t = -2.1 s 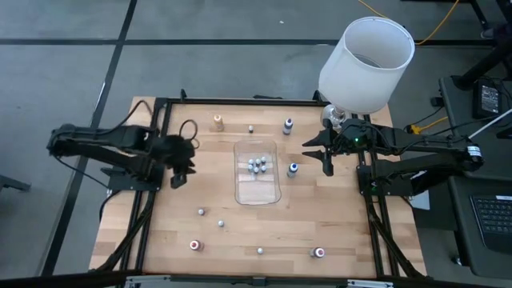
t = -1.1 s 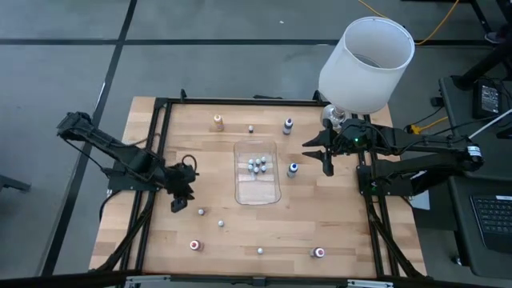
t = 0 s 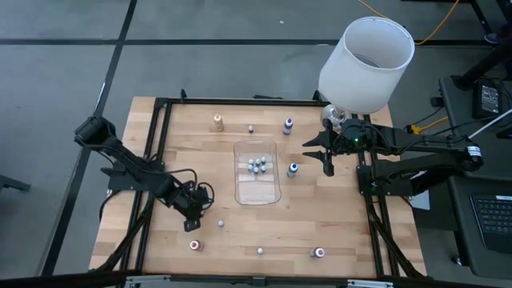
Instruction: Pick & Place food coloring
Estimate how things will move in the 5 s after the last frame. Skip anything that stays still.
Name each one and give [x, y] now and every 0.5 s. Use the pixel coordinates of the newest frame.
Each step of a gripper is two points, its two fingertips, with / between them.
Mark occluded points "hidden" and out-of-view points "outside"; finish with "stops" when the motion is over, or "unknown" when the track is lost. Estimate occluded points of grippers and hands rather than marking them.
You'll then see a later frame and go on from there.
small white-capped food coloring bottle: [202, 211] hidden hidden hidden hidden hidden hidden hidden hidden hidden [260, 174]
robot's left gripper: [202, 207]/[203, 217] [202, 211]/[203, 214] [204, 182]/[205, 185] [228, 164]/[229, 167] [248, 167]/[248, 170] [256, 174]/[256, 177] [262, 175]/[262, 177] [261, 174]/[261, 176] [261, 172]/[261, 174] [261, 171]/[261, 177] [259, 151]/[259, 158]

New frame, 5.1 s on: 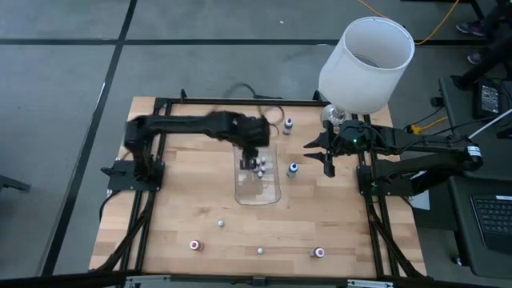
robot's left gripper: [257, 145]/[257, 152] [228, 147]/[228, 154] [220, 142]/[220, 150] [220, 142]/[220, 149] [220, 143]/[220, 150] [220, 142]/[221, 149] [220, 141]/[221, 148] [220, 141]/[220, 147] [218, 154]/[217, 161] [214, 184]/[215, 189] [221, 210]/[222, 216]

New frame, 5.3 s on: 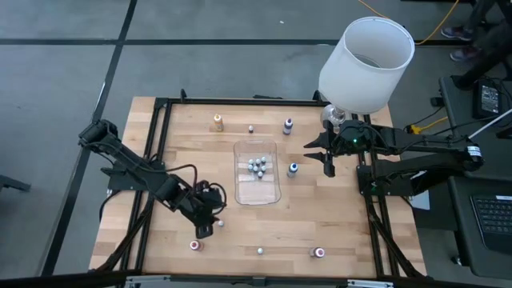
robot's left gripper: [218, 208]/[219, 219] [221, 215]/[223, 227] [222, 217]/[226, 228] [220, 220]/[222, 227] [221, 220]/[223, 227] [222, 222]/[223, 224] [221, 225]/[222, 227] [235, 207]/[236, 210] [240, 185]/[241, 188] [248, 172]/[249, 175] [258, 165]/[258, 168]

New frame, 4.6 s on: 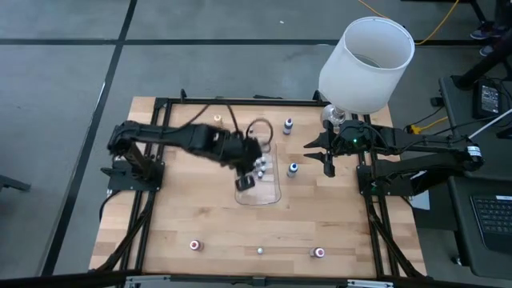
robot's left gripper: [253, 164]/[254, 167] [257, 169]/[256, 172] [250, 173]/[250, 176] [254, 175]/[254, 178] [253, 172]/[253, 175] [253, 171]/[253, 176] [259, 168]/[258, 174] [261, 200]/[258, 209] [251, 232]/[248, 241] [260, 245]/[253, 257] [264, 245]/[256, 255]

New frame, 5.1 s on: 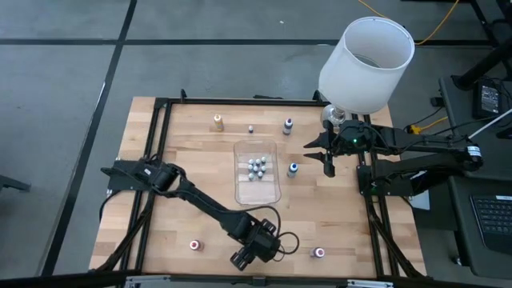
robot's left gripper: [263, 246]/[255, 256] [264, 248]/[259, 255] [262, 247]/[261, 250] [247, 209]/[246, 212] [249, 183]/[249, 186] [248, 156]/[248, 159] [248, 160]/[248, 162] [247, 160]/[247, 163] [247, 160]/[247, 164] [248, 153]/[248, 160] [222, 150]/[223, 156]

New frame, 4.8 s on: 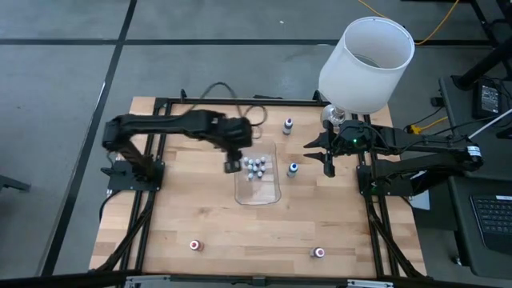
small dark food coloring bottle: hidden [251, 129] [251, 129] [251, 129] [251, 129] hidden hidden hidden hidden hidden [236, 118]
robot's left gripper: [243, 148]/[243, 155] [209, 157]/[211, 163] [211, 156]/[213, 162] [227, 125]/[228, 131] [243, 109]/[243, 115] [252, 119]/[252, 128] [251, 122]/[252, 131] [250, 123]/[251, 130] [251, 127]/[252, 130] [251, 126]/[251, 128] [237, 113]/[237, 115]

